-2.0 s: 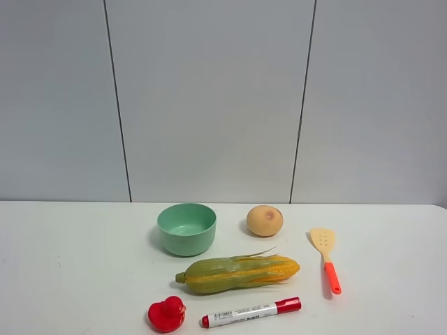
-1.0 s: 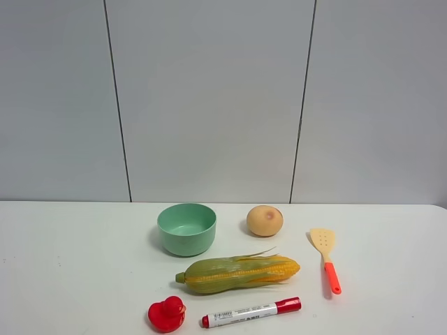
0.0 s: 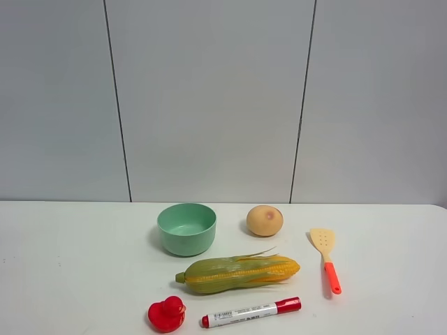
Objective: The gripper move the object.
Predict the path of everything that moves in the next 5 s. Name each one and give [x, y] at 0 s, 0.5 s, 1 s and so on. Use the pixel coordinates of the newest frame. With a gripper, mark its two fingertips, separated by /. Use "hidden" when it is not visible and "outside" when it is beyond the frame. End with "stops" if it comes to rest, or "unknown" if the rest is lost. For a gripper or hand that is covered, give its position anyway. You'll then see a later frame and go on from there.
corn cob with green husk: [238, 274] [238, 274] [238, 274] [238, 274] [238, 274] [238, 274] [238, 274] [238, 274] [239, 274] [243, 266] [241, 223]
black robot gripper: outside outside [238, 192]/[236, 150] [235, 232]/[238, 199] [256, 247]/[262, 215] [247, 262]/[253, 234] [240, 278]/[247, 252] [237, 294]/[245, 268] [237, 297]/[244, 273] [242, 283]/[248, 262] [240, 239]/[247, 219]

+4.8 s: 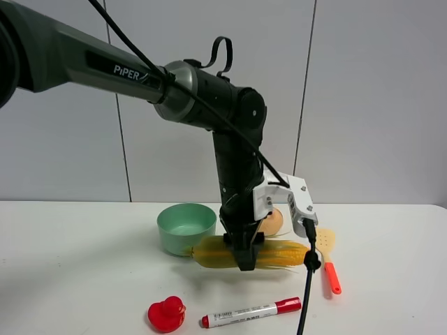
corn cob with green husk: [248, 253] [229, 178] [211, 103] [199, 118] [188, 134] [180, 147] [186, 153] [190, 160] [185, 172] [186, 178] [186, 178]
black robot gripper: [247, 269]/[254, 248] [228, 194]/[235, 175] [210, 119]/[216, 102] [192, 134]/[201, 122] [174, 149]/[186, 143] [160, 163]/[176, 160] [166, 174]/[182, 167] [170, 185]/[186, 174] [167, 197]/[182, 185] [171, 204]/[184, 191] [172, 204]/[185, 191]

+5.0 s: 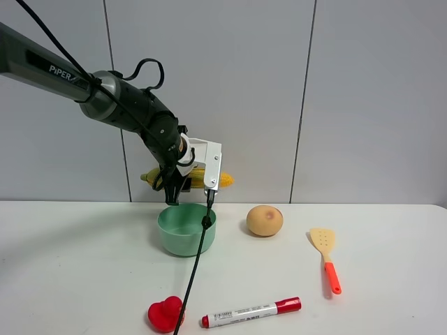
corn cob with green husk: [186, 178] [187, 190] [192, 199] stops
black robot gripper: [172, 204]/[185, 191] [172, 216]/[185, 202] [172, 214]/[186, 203] [171, 195]/[184, 185] [145, 155]/[157, 135] [113, 115]/[123, 80] outside outside outside outside outside

